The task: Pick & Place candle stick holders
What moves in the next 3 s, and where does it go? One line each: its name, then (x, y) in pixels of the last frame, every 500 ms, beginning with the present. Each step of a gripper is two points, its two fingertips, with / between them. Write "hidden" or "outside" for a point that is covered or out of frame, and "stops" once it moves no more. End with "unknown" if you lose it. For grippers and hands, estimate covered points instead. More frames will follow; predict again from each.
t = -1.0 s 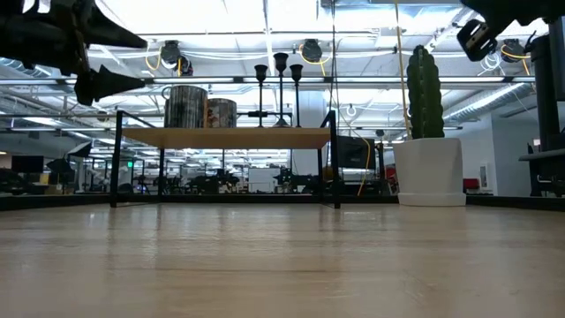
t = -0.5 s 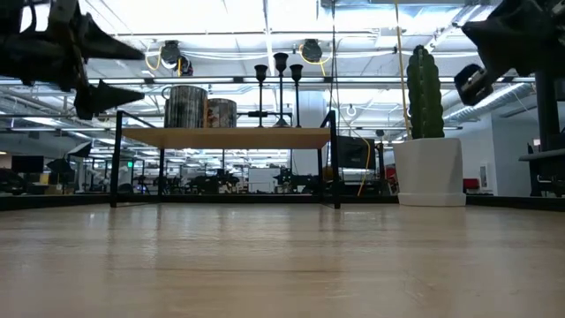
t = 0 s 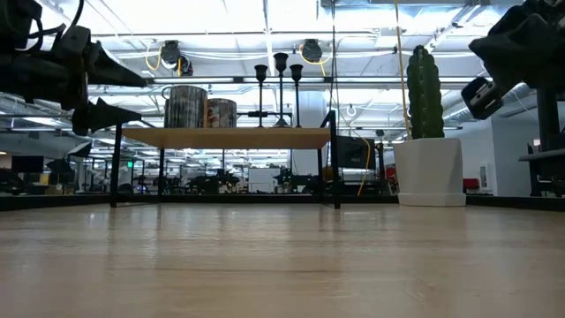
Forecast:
robot's left gripper: (143, 114)/(147, 82) (145, 120)/(147, 92) stops
robot's right gripper: (473, 60)/(473, 60) (468, 83)/(468, 83) (452, 91)/(452, 91) stops

